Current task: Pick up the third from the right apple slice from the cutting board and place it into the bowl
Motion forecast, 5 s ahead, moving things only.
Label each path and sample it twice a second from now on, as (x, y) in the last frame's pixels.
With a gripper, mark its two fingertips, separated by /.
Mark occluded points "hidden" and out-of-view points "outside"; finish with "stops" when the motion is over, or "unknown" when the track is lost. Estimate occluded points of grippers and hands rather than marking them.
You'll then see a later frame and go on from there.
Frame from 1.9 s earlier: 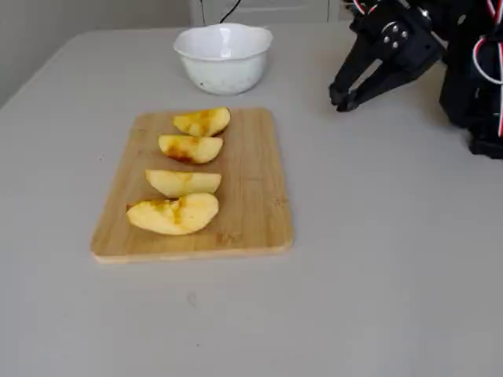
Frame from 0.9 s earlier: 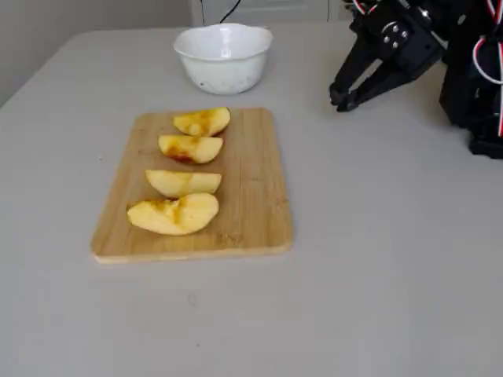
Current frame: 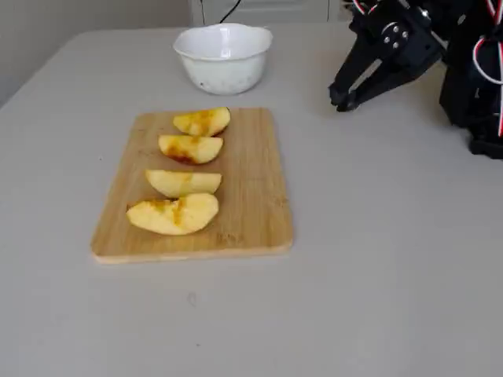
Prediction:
pale yellow apple slice: (183, 183) (183, 183) (183, 183) (183, 183) (183, 184) (186, 181) (188, 175) hidden hidden hidden (206, 53)
black robot gripper: (334, 103)/(340, 109) (328, 87)/(328, 86) (252, 83)/(276, 76) (183, 136)/(228, 119) (158, 197)/(205, 168) (168, 202)/(202, 177) (176, 196)/(200, 175) outside outside outside outside

